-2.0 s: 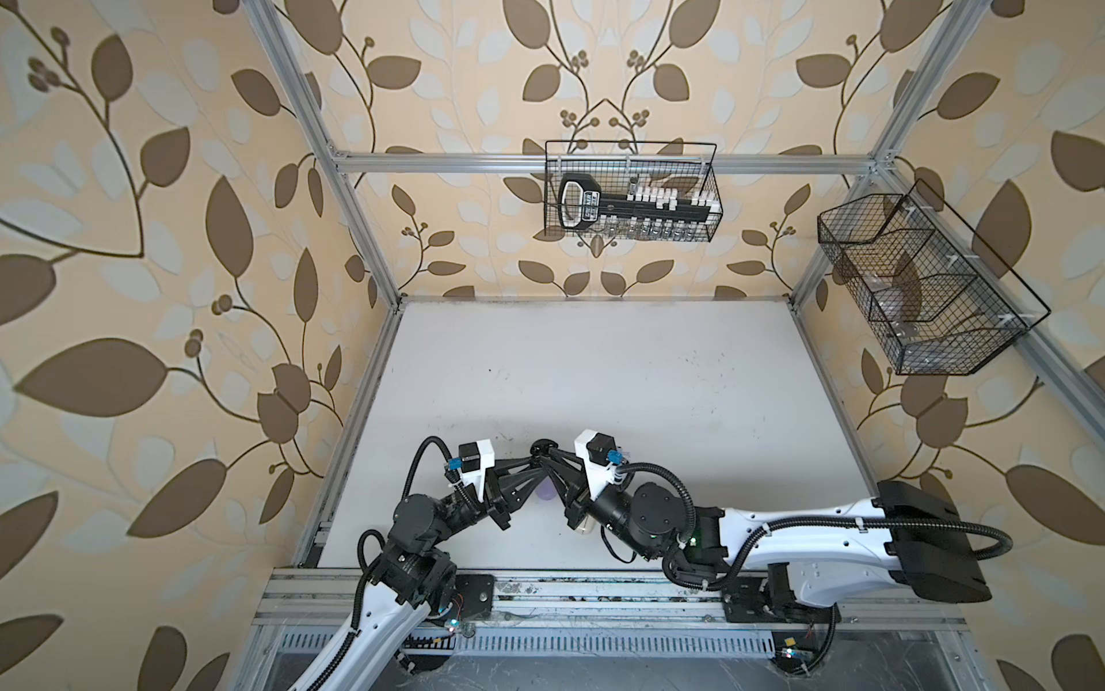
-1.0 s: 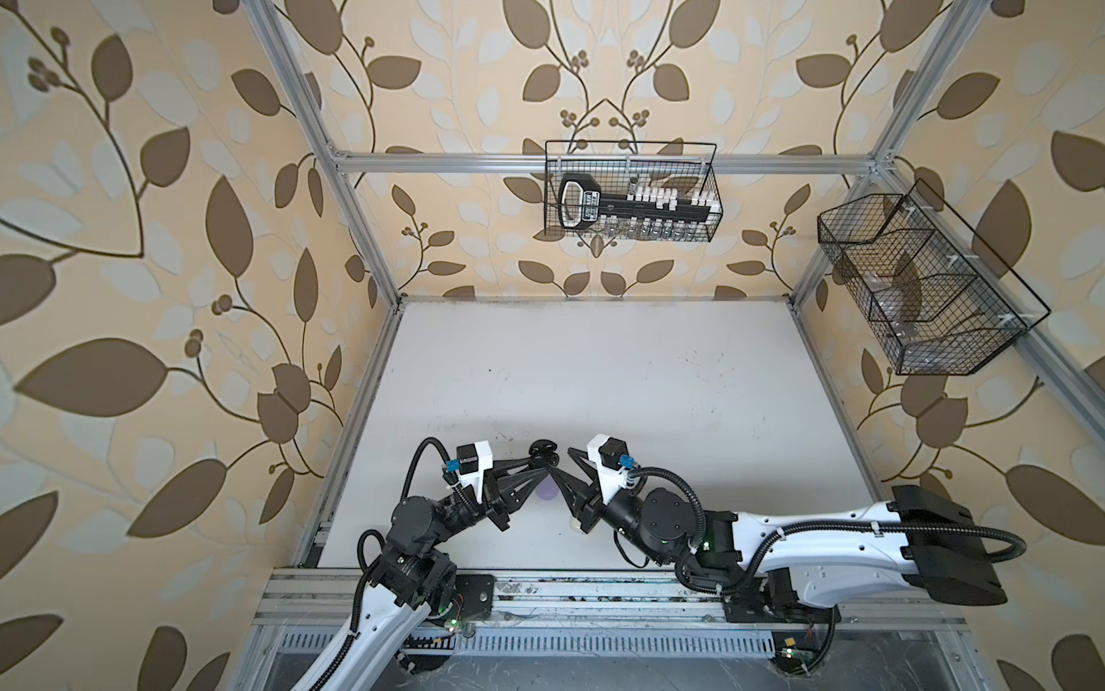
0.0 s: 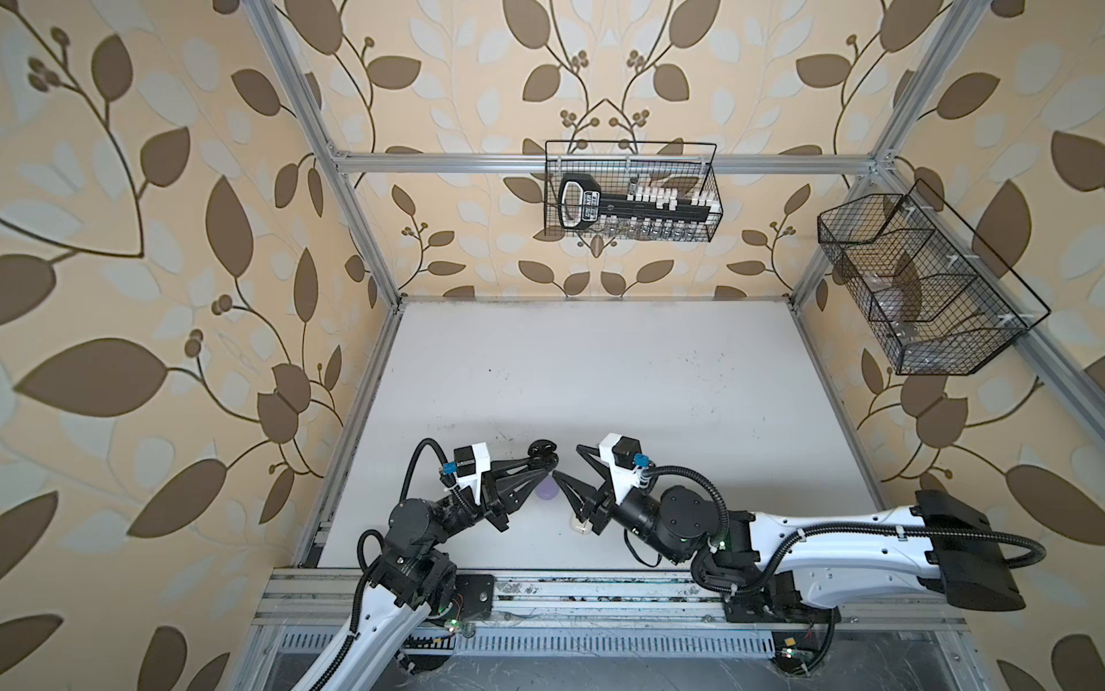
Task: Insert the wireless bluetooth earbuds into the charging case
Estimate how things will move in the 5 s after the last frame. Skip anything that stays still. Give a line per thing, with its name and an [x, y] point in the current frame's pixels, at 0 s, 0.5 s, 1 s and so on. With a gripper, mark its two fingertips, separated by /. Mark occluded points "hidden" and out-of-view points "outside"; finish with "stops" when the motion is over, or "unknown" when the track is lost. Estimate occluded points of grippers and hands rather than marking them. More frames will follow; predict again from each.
black charging case: [542, 454] [544, 458] [546, 465] [547, 472] [547, 475] [547, 481] [550, 465] [556, 434] [551, 404] [541, 402] [535, 401]
robot's left gripper: [542, 461]/[545, 468] [543, 464]/[546, 472] [544, 467]/[546, 476] [545, 478]/[547, 488] [546, 480]/[548, 489] [545, 481]/[547, 490] [548, 478]/[550, 488] [551, 443]/[556, 446] [550, 409]/[555, 409] [537, 413]/[541, 410] [536, 405]/[541, 402]
robot's right gripper: [555, 472]/[577, 449] [560, 460]/[580, 441] [582, 445]/[601, 430] [568, 443]/[586, 431] [545, 441]/[560, 427] [546, 460]/[559, 441] [555, 480]/[566, 456] [626, 429]/[649, 416] [704, 407]/[733, 411] [721, 428]/[748, 434] [703, 427]/[732, 431]

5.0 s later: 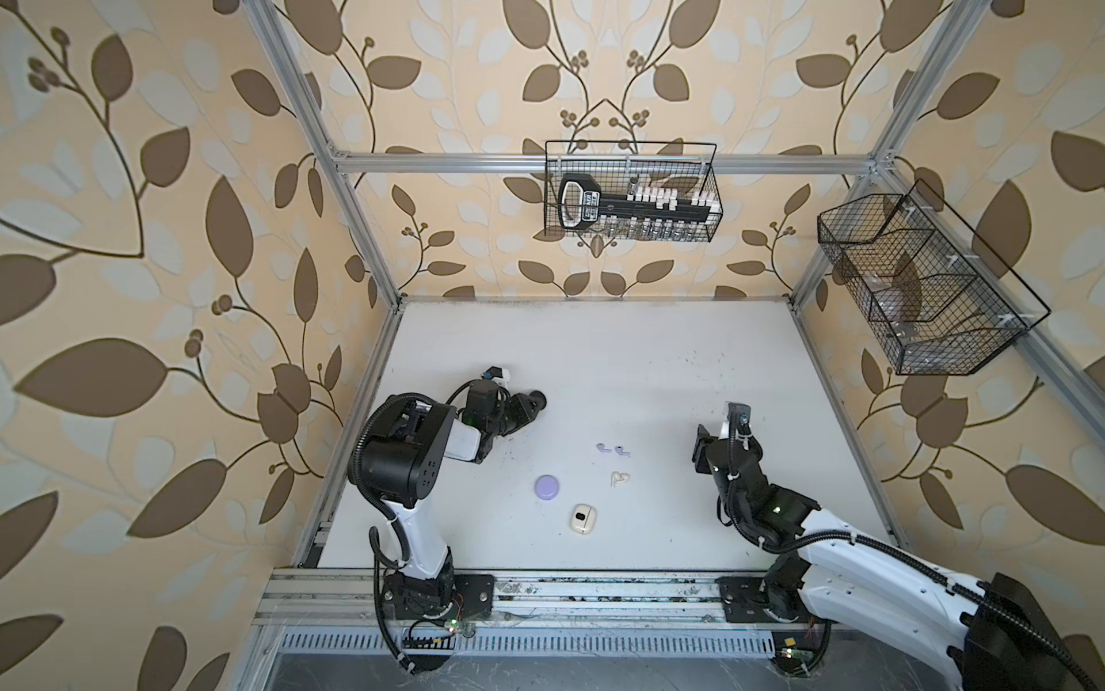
purple charging case: [546, 487] [546, 487] [546, 487] [546, 487] [546, 487] [546, 487] [546, 487] [548, 480] [550, 474] [556, 468] [573, 444]
robot's left gripper: [535, 406]/[541, 402] [521, 405]/[543, 394] [492, 410]/[521, 401] [455, 437]/[489, 424] [455, 436]/[489, 422] [458, 437]/[491, 424] [457, 433]/[490, 421] [457, 433]/[490, 420] [459, 433]/[491, 421] [460, 432]/[494, 420] [469, 392]/[503, 385]
robot's right gripper: [701, 427]/[731, 431] [695, 423]/[731, 427] [639, 435]/[673, 423] [572, 485]/[591, 453] [551, 479]/[563, 448] [552, 493]/[560, 463] [547, 503]/[555, 469] [546, 491]/[555, 464] [543, 484]/[552, 459] [545, 480]/[552, 461] [563, 454]/[573, 434]

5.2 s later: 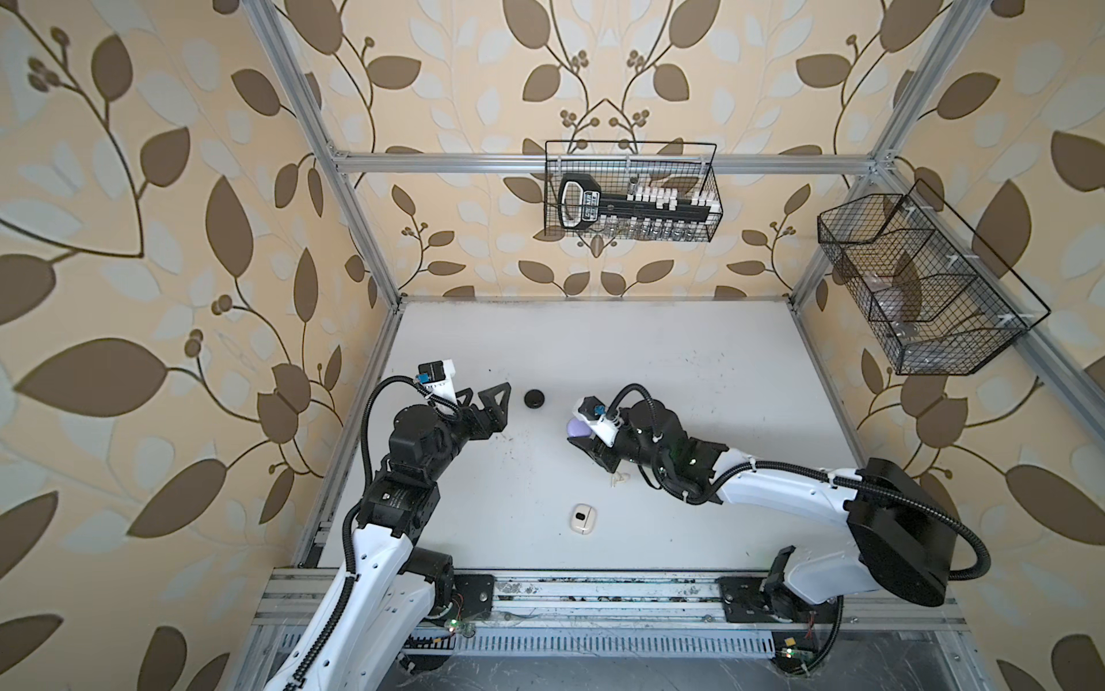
purple charging case: [580, 430] [593, 404] [600, 416] [593, 426] [582, 439] [578, 436] [573, 434] [571, 431] [571, 432] [578, 444] [574, 452]
robot's left gripper: [472, 390]/[508, 386] [487, 390]/[519, 393] [527, 392]/[544, 409] [567, 424]/[576, 448] [566, 428]/[573, 444] [565, 428]/[573, 445] [570, 432]/[574, 441] [569, 430]/[573, 438] [568, 431]/[572, 441] [580, 446]/[582, 457] [574, 455]/[576, 466]
robot's right gripper: [571, 437]/[582, 418] [579, 403]/[591, 382] [583, 438]/[595, 413] [584, 433]/[597, 409] [572, 451]/[583, 425] [564, 447]/[576, 423] [563, 445]/[574, 421] [562, 456]/[580, 419] [606, 484]/[630, 437] [582, 462]/[603, 423] [574, 461]/[592, 425]

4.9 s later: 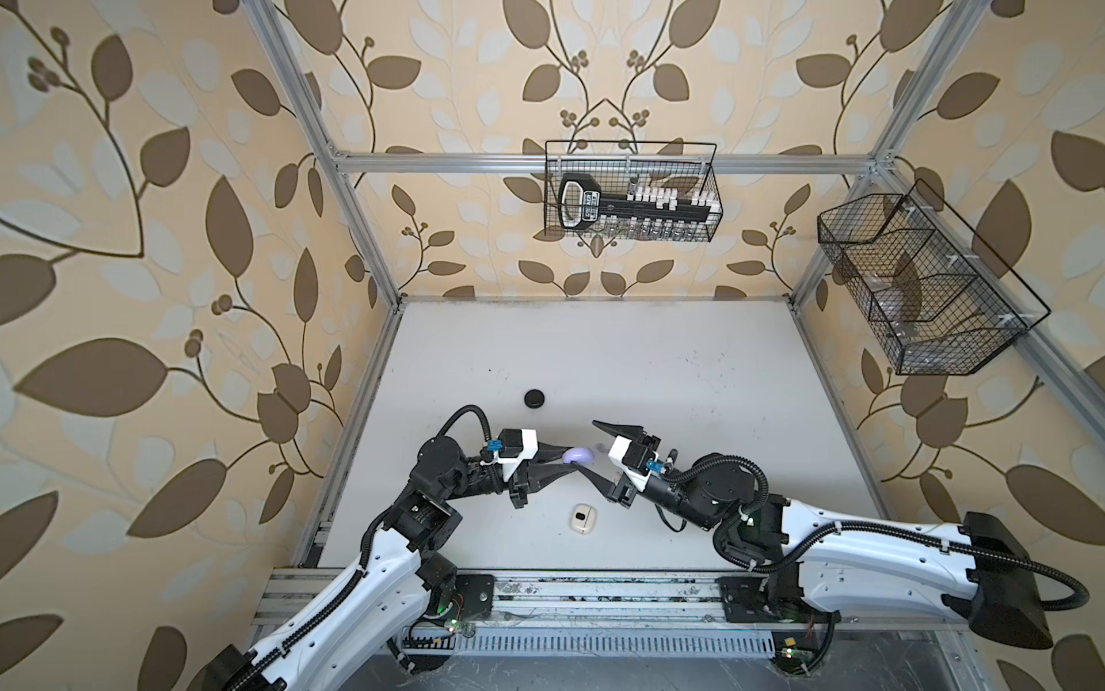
purple charging case: [577, 456] [563, 433] [550, 411] [520, 359] [520, 355] [526, 378] [534, 406] [546, 424] [559, 442] stops
robot's left gripper: [574, 454]/[576, 466] [576, 458]/[577, 469] [561, 426]/[566, 435] [520, 357]/[526, 357] [517, 358]/[523, 358] [503, 389]/[510, 392] [535, 411]/[542, 417] [550, 426]/[555, 434] [557, 446]/[561, 457] stops
robot's right gripper: [574, 461]/[593, 424] [585, 444]/[604, 411] [596, 436]/[617, 404] [633, 420]/[654, 403] [619, 456]/[636, 443] [582, 402]/[601, 393] [619, 430]/[637, 424] [618, 450]/[633, 444] stops

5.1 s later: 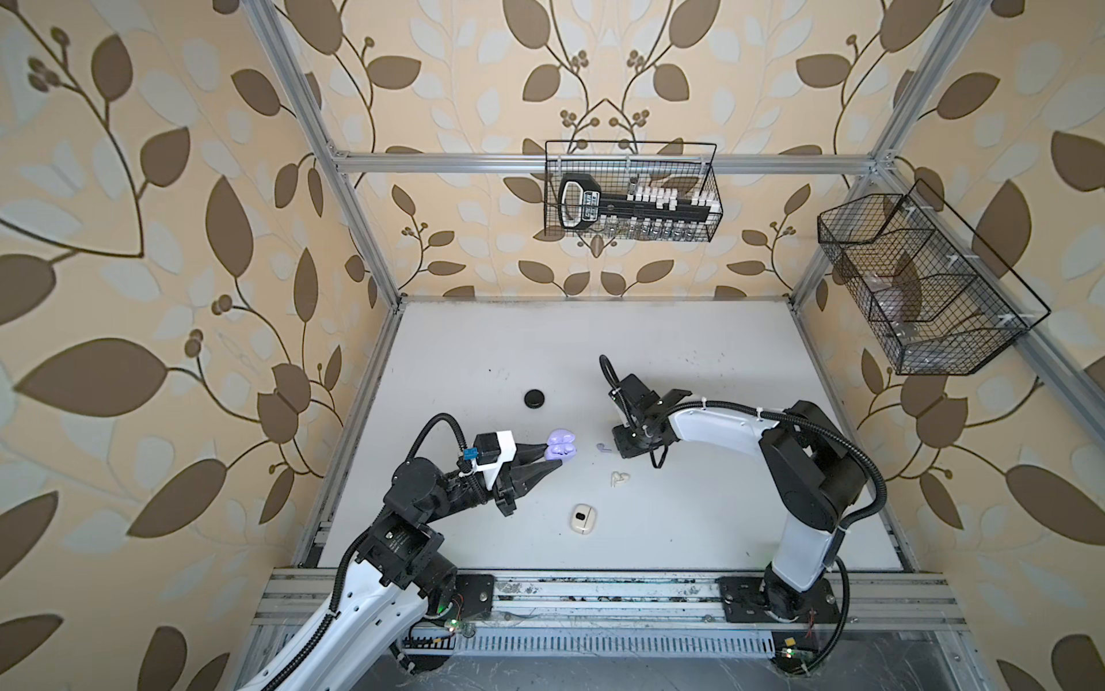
purple charging case: [559, 446] [560, 446] [561, 446] [561, 449] [561, 449] [563, 449] [566, 436] [563, 417] [568, 415] [589, 435] [593, 443]
purple earbud: hidden hidden hidden hidden hidden hidden hidden hidden [620, 403] [605, 412] [600, 425]
robot's left gripper: [557, 448]/[561, 459] [557, 448]/[561, 459] [558, 449]/[561, 460] [557, 452]/[561, 463] [557, 452]/[561, 463] [558, 452]/[561, 463] [562, 441]/[566, 452] [557, 418]/[562, 427] [565, 417]/[569, 426] [587, 438]/[589, 449] [591, 444]/[594, 456]
robot's right gripper: [623, 447]/[633, 444] [622, 448]/[632, 445] [620, 449]/[630, 446] [620, 449]/[630, 445] [621, 448]/[628, 445] [626, 448]/[630, 447] [639, 417]/[643, 417] [640, 384]/[644, 383] [620, 398]/[623, 394] [602, 412]/[605, 407] [598, 432]/[600, 427]

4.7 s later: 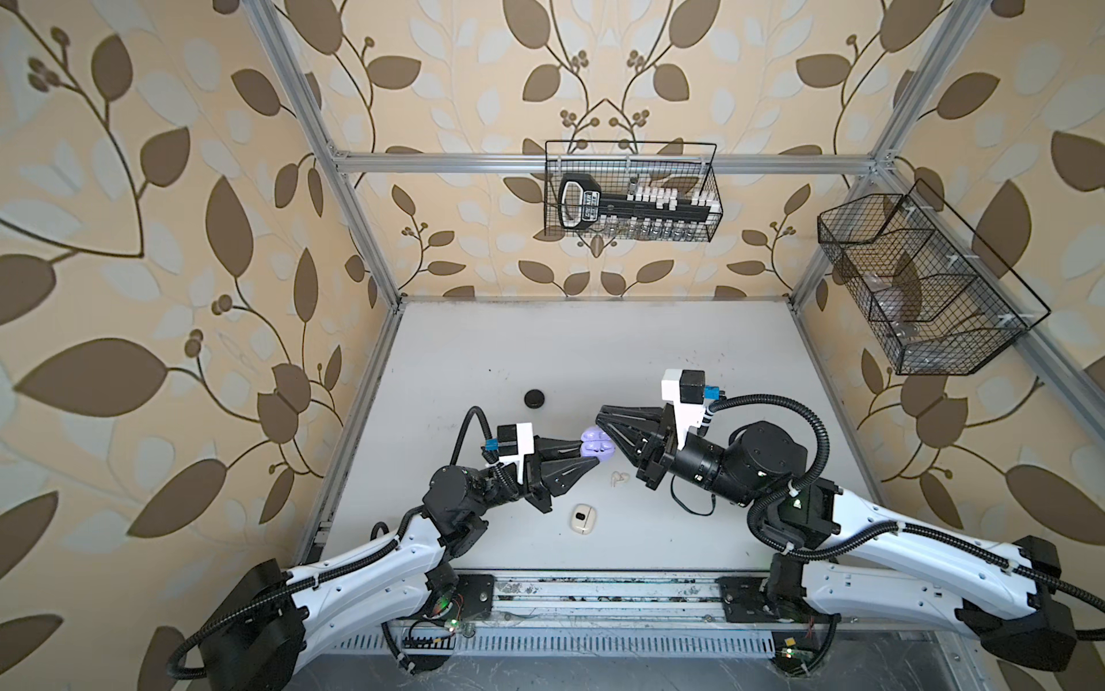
purple charging case: [597, 444] [591, 442] [585, 444] [584, 444] [582, 446] [580, 447] [580, 446] [577, 447] [568, 449] [552, 449] [554, 448]
purple earbud: [597, 416] [603, 430] [592, 439] [591, 441] [587, 442] [585, 447] [584, 449] [582, 451] [575, 453] [559, 453] [561, 451]
robot's left gripper: [594, 445]/[596, 457] [589, 445]/[592, 456] [586, 446]/[589, 458] [583, 448]/[586, 459] [581, 448]/[585, 459] [579, 450]/[582, 462] [578, 450]/[581, 461] [575, 452]/[578, 463] [565, 453]/[570, 465] [550, 452]/[555, 463] [551, 449]/[557, 460]
robot's right gripper: [598, 418]/[601, 412] [603, 432]/[605, 427] [594, 439]/[595, 435] [593, 440]/[594, 436] [590, 442]/[591, 438] [590, 444]/[592, 439] [589, 448]/[594, 438] [591, 449]/[601, 432] [609, 441]/[624, 422] [634, 403]/[657, 400] [601, 442]/[624, 437]

